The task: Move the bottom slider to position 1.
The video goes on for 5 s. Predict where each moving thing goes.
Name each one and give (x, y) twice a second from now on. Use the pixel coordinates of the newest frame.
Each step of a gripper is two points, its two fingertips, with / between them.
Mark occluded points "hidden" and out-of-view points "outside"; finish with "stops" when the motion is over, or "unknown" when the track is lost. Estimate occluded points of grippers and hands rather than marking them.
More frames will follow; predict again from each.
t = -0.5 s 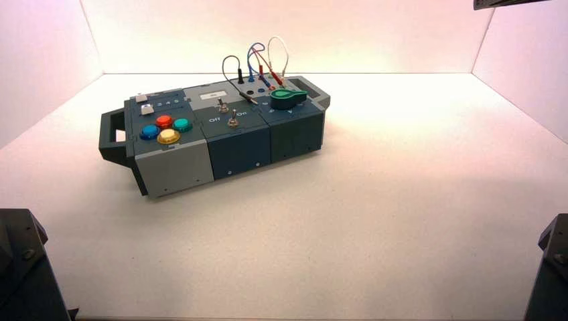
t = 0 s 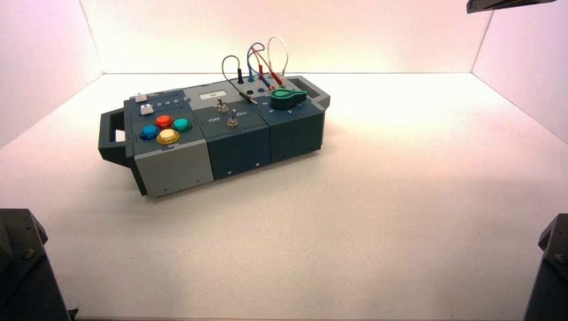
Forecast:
robot's left gripper: outside (81, 32)/(81, 32) (139, 45)/(139, 44) (166, 76)/(167, 76) (163, 87)/(163, 87) (155, 98)/(155, 98) (151, 99)/(151, 99) (150, 102)/(151, 102) (146, 102)/(146, 102) (143, 103)/(143, 103) (166, 82)/(166, 82)
robot's right gripper: outside (485, 5)/(486, 5) outside stops

